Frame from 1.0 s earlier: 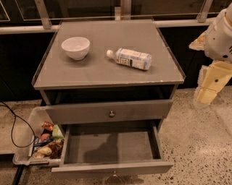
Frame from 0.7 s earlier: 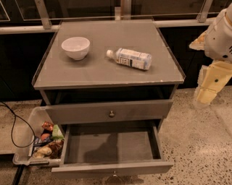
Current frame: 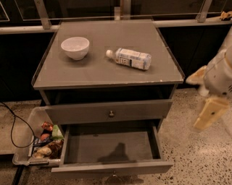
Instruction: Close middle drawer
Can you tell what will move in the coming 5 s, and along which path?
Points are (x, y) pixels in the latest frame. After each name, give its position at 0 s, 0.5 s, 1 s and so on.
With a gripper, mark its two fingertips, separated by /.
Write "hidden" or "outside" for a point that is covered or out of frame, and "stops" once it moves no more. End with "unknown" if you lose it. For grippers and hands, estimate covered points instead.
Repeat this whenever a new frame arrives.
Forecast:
robot gripper: (186, 81)/(194, 129) (178, 114)/(182, 139) (171, 131)/(172, 141) (167, 135)/(168, 143) (155, 146)/(156, 151) (148, 147)/(149, 152) (146, 146)/(147, 151) (142, 154)/(143, 158) (139, 167)/(140, 170) (136, 173)/(136, 177) (135, 174)/(135, 177)

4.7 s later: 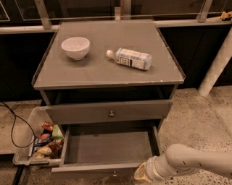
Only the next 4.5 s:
gray wooden drawer with metal knob: (112, 150) (112, 150) (112, 149) (112, 147) (112, 145) (111, 138) (111, 136) (111, 133) (111, 129) (111, 126)
robot gripper: (135, 174)/(135, 178) (135, 173)/(135, 177) (135, 171)/(136, 179) (136, 167)/(138, 182) (136, 164)/(140, 184) (136, 156)/(135, 179) (134, 153)/(133, 164) (133, 148)/(134, 151) (134, 144)/(134, 147) (134, 144)/(135, 146)

